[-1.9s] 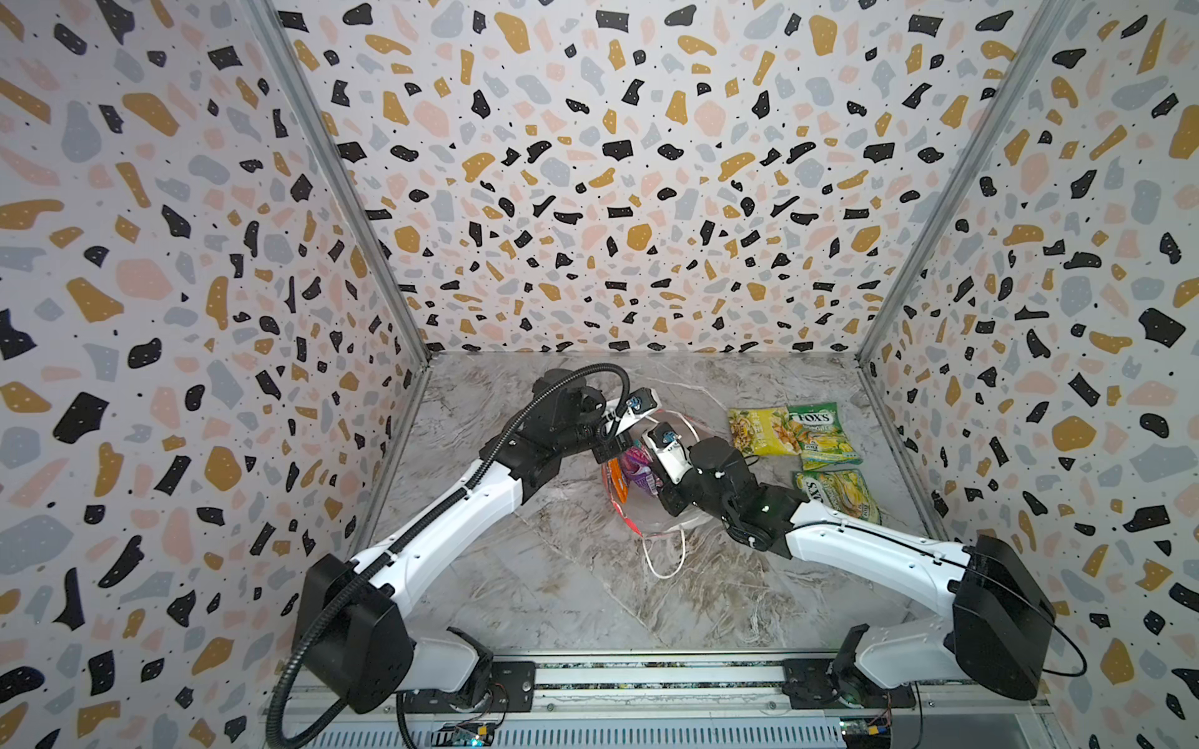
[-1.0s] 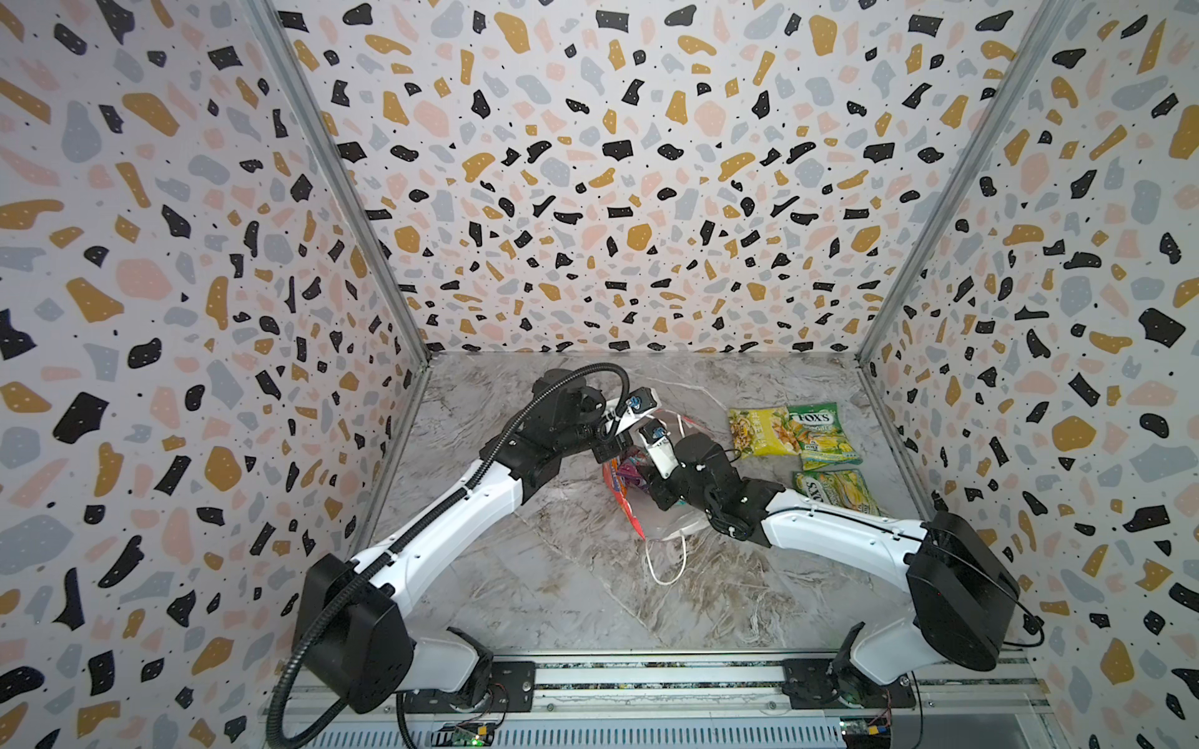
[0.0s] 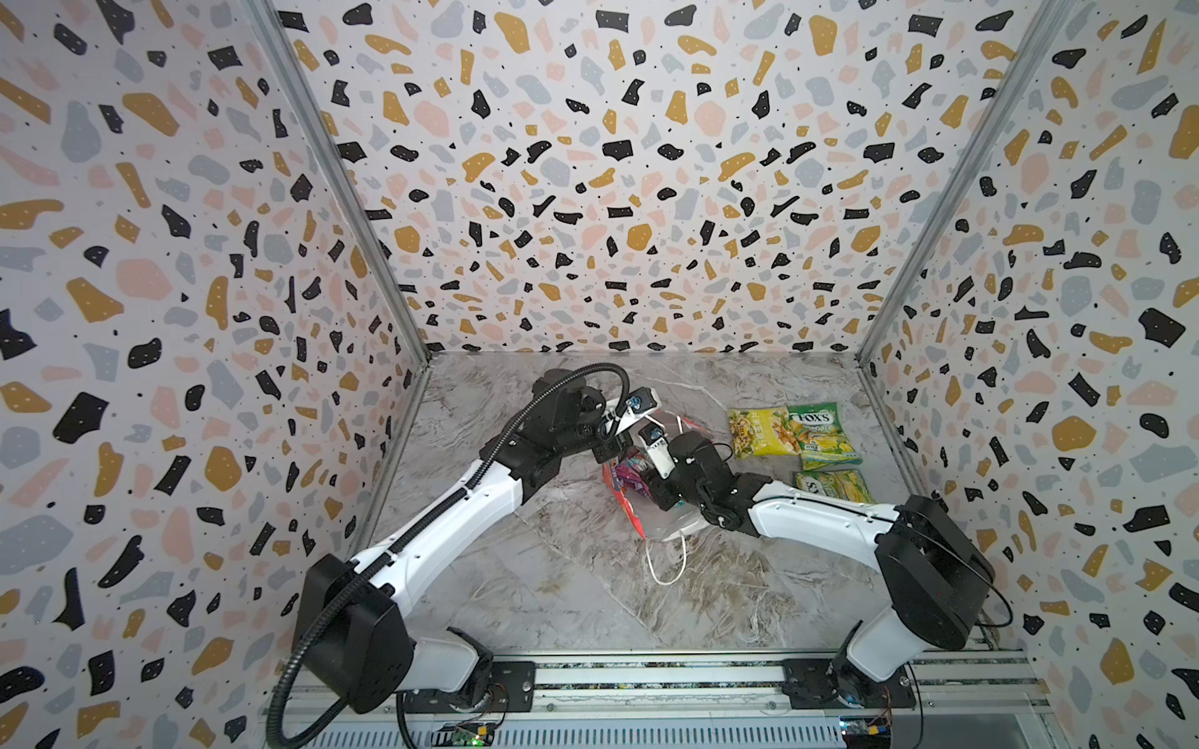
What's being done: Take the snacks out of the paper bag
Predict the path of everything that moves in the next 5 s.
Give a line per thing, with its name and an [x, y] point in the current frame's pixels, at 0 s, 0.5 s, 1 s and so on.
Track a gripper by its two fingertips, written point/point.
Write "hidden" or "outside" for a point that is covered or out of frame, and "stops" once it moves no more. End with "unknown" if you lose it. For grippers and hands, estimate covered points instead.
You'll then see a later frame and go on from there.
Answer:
teal candy packet: hidden hidden [644, 463] [651, 469] [657, 480] [653, 483] [648, 487] [646, 489] [643, 492] [656, 475] [713, 437]
robot's left gripper: [642, 416]/[642, 417] [642, 416]/[643, 417] [642, 415]/[642, 417] [640, 412]/[641, 414] [645, 409]/[646, 410] [640, 410]/[640, 411] [637, 408]/[638, 410] [638, 409]/[639, 410] [638, 408]/[639, 409] [629, 401]/[629, 402] [613, 399]/[614, 400]
robot's right gripper: [640, 476]/[656, 463] [640, 475]/[655, 463] [650, 464]/[651, 464] [651, 457]/[652, 456] [658, 471]/[658, 471] [646, 476]/[647, 476] [641, 478]/[642, 477] [632, 492]/[632, 491] [639, 488]/[639, 487] [654, 462]/[654, 461] [726, 423]/[726, 423]

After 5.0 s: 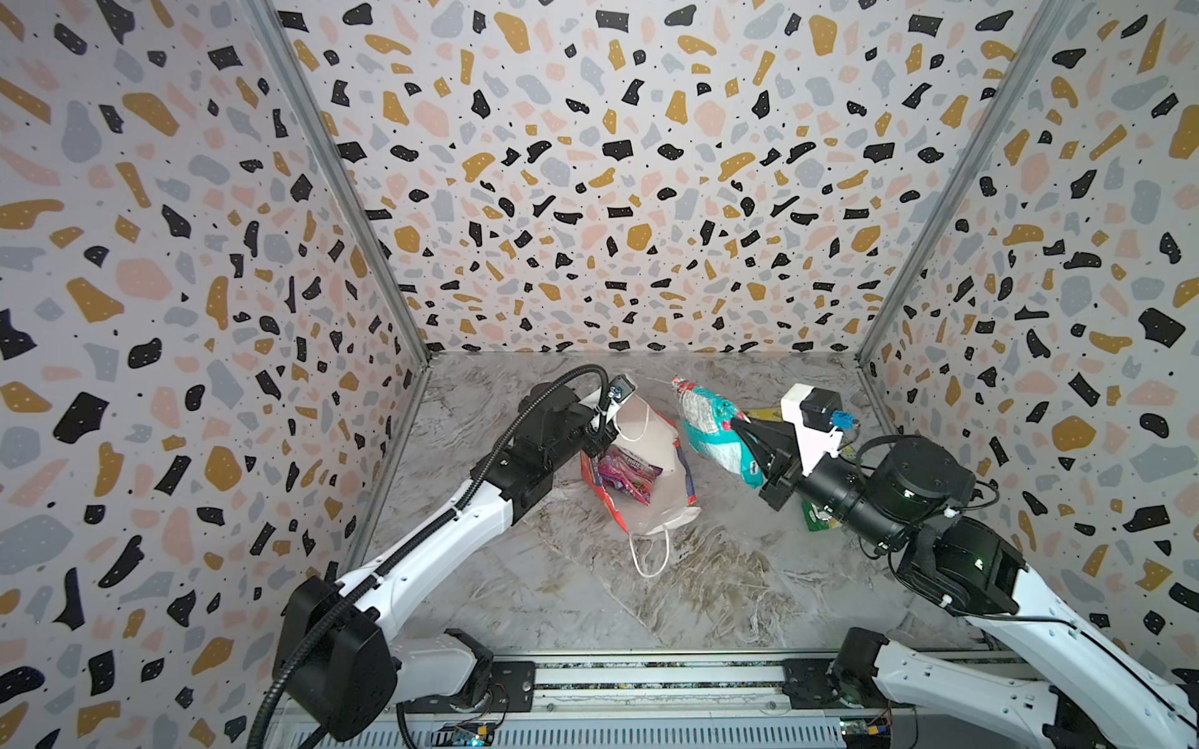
teal candy packet: [717, 434] [734, 448] [742, 489] [752, 502] [757, 498] [758, 495] [760, 494] [762, 494] [762, 494] [767, 496] [774, 496]
robot's right gripper: [730, 420]/[730, 419] [730, 427]/[730, 427] [738, 468]/[738, 468] [738, 476]/[739, 476] [730, 481]/[733, 481] [733, 472]/[739, 473] [735, 470]/[750, 472] [722, 466]/[743, 466] [718, 478]/[719, 478] [726, 487]/[727, 487] [736, 490]/[737, 490]

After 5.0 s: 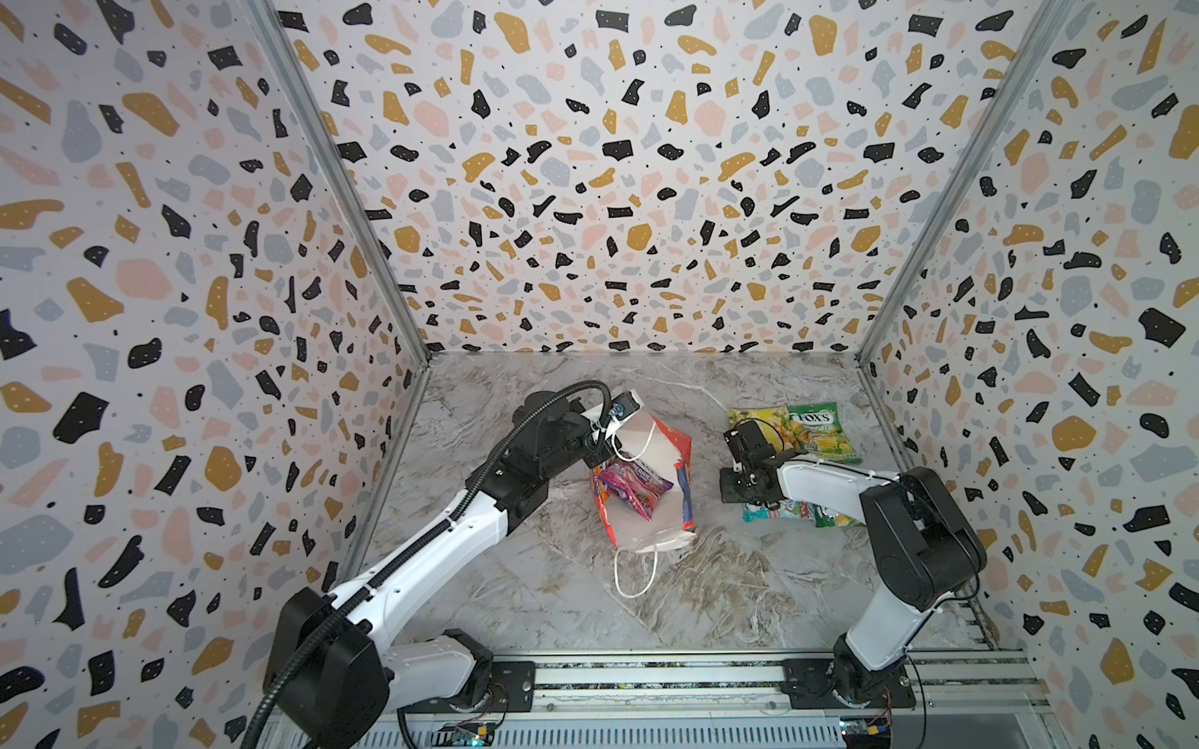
robot's right gripper: [735, 490]/[736, 490] [732, 477]/[740, 477] [695, 432]/[696, 431] [632, 488]/[633, 488] [639, 493]/[639, 492] [637, 511]/[637, 511] [642, 496]/[643, 496] [650, 485]/[651, 485] [649, 474]/[652, 471] [637, 490]/[654, 471] [631, 485]/[647, 470]

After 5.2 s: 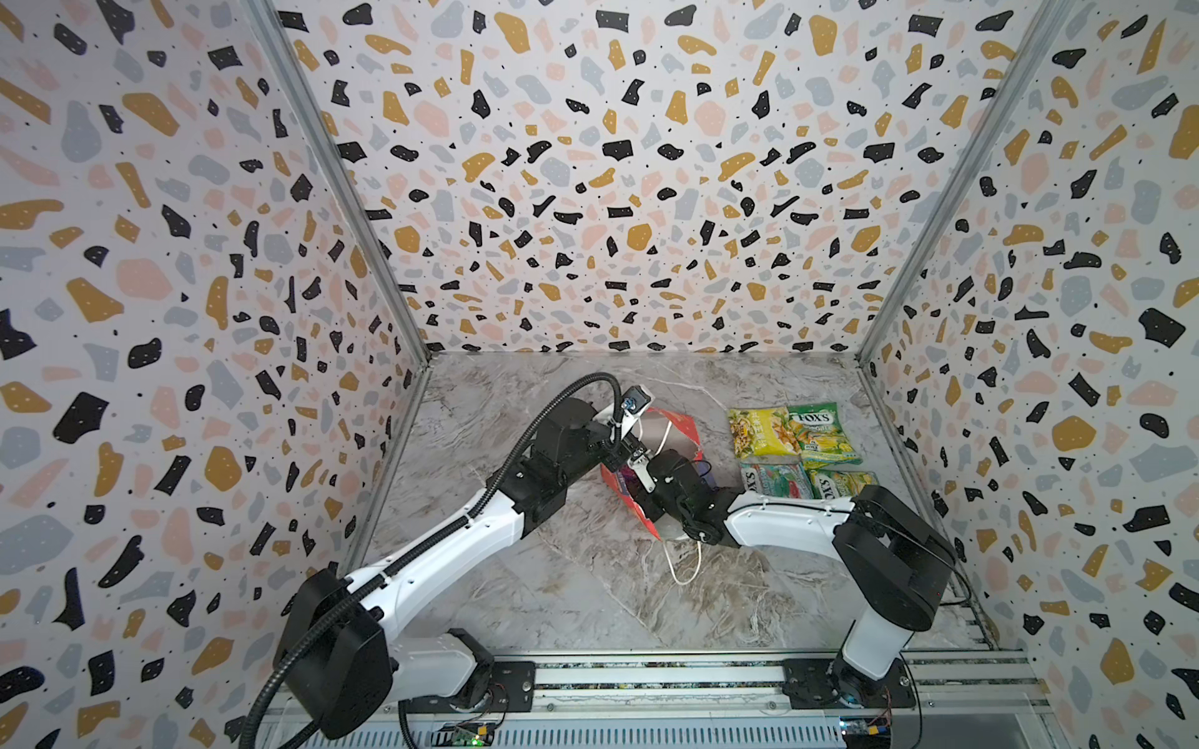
red and white paper bag: [656, 477] [654, 476] [654, 474] [651, 465] [647, 457] [645, 452] [646, 453] [639, 436] [637, 444] [630, 453] [624, 463]
purple candy packet: [641, 481] [643, 470] [646, 472] [649, 476] [660, 462] [694, 426] [736, 376] [702, 395] [699, 421] stops
orange snack packet: hidden [618, 483] [616, 481] [614, 474] [609, 471] [603, 474] [599, 474] [590, 466] [590, 466] [585, 473] [579, 479]
robot's left gripper: [635, 412]/[636, 413] [634, 411]/[634, 412] [629, 408]/[630, 409] [623, 404]/[624, 405] [612, 398]/[613, 399] [597, 396]/[598, 396] [601, 403]/[602, 404] [586, 404]/[587, 405] stops
robot's right gripper: [637, 480]/[647, 473] [644, 467]/[645, 467] [649, 469]/[650, 469] [653, 471]/[653, 471] [661, 459]/[661, 459] [733, 432]/[733, 431] [746, 381]/[746, 380] [708, 391]/[708, 391] [703, 419]/[703, 418] [702, 425]/[705, 418] [704, 412]/[714, 396]

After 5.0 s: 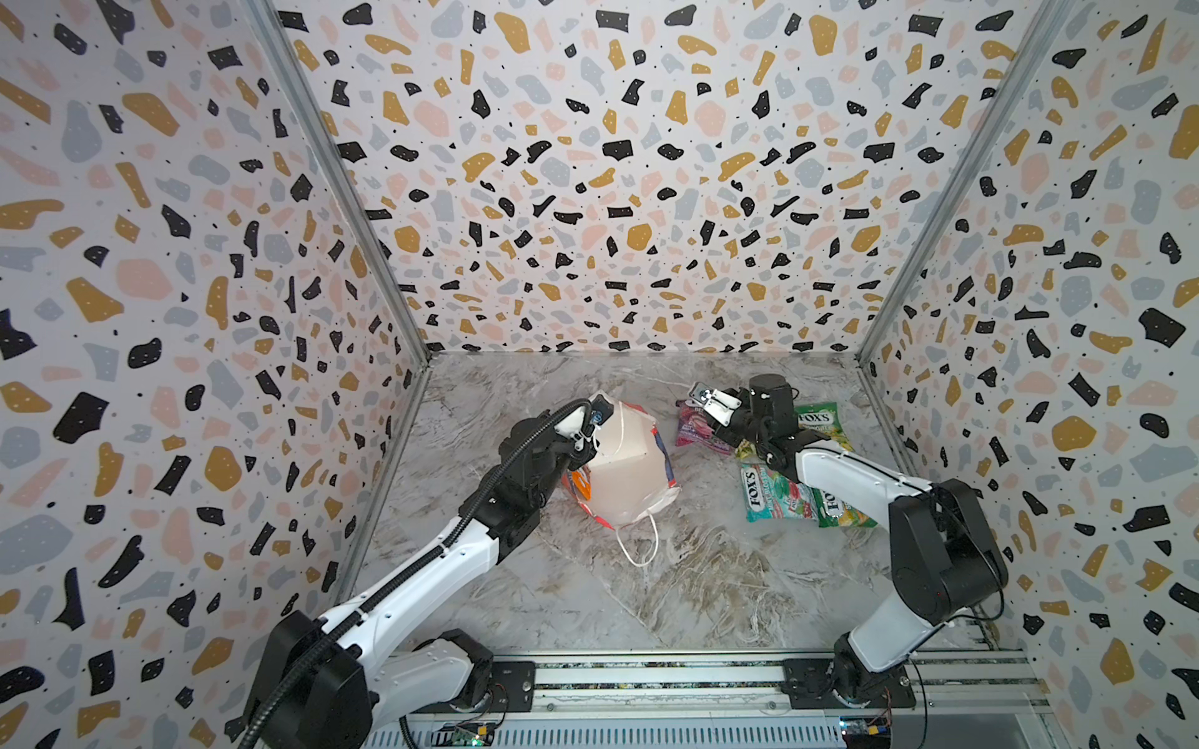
robot's left gripper: [581, 404]/[582, 405] [574, 401]/[576, 402] [579, 402]/[581, 403] [580, 401]/[581, 402] [582, 403]/[583, 403] [588, 400]/[589, 401] [597, 401]/[599, 402] [599, 402]/[600, 403] [606, 405]/[607, 406] stops
robot's right gripper: [704, 412]/[714, 396] [694, 391]/[719, 384] [670, 418]/[695, 412] [671, 425]/[695, 420] [674, 385]/[695, 381] [645, 481]/[651, 473] [609, 501]/[610, 499] [594, 495]/[600, 486] [591, 475]/[611, 458] [577, 467]/[599, 453] [585, 454]/[590, 452]

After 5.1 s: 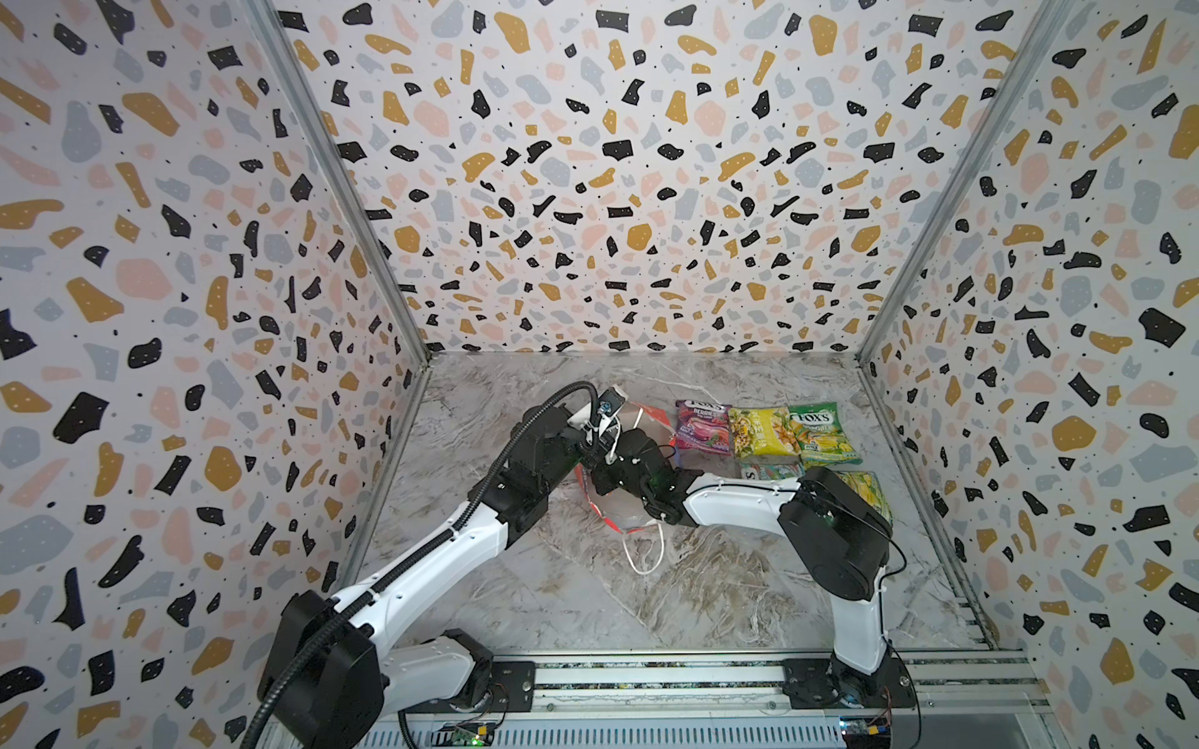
red and white paper bag: [628, 470] [622, 467] [622, 466] [623, 464] [622, 459] [627, 465] [624, 457] [626, 431] [609, 417] [618, 407] [620, 421]
orange snack packet: hidden [601, 469] [602, 471] [599, 472] [594, 470] [601, 477] [598, 476] [624, 466] [710, 411] [728, 419] [716, 440]
robot's left gripper: [607, 406]/[608, 407] [593, 396]/[594, 397] [598, 397]/[599, 398] [605, 392]/[607, 393] [613, 397]/[614, 398] [606, 393]/[607, 394] [604, 394]/[605, 394] [586, 386]/[587, 386] [564, 368]/[565, 369] [565, 381]/[566, 380] [567, 394]/[568, 393]
robot's right gripper: [585, 456]/[591, 453] [596, 472]/[601, 468] [602, 483]/[607, 477] [596, 485]/[599, 479] [589, 479]/[592, 473] [604, 495]/[607, 488] [607, 486]/[610, 479] [638, 469]/[642, 461] [727, 408]/[734, 403] [725, 423]/[731, 420] [716, 445]/[722, 444]

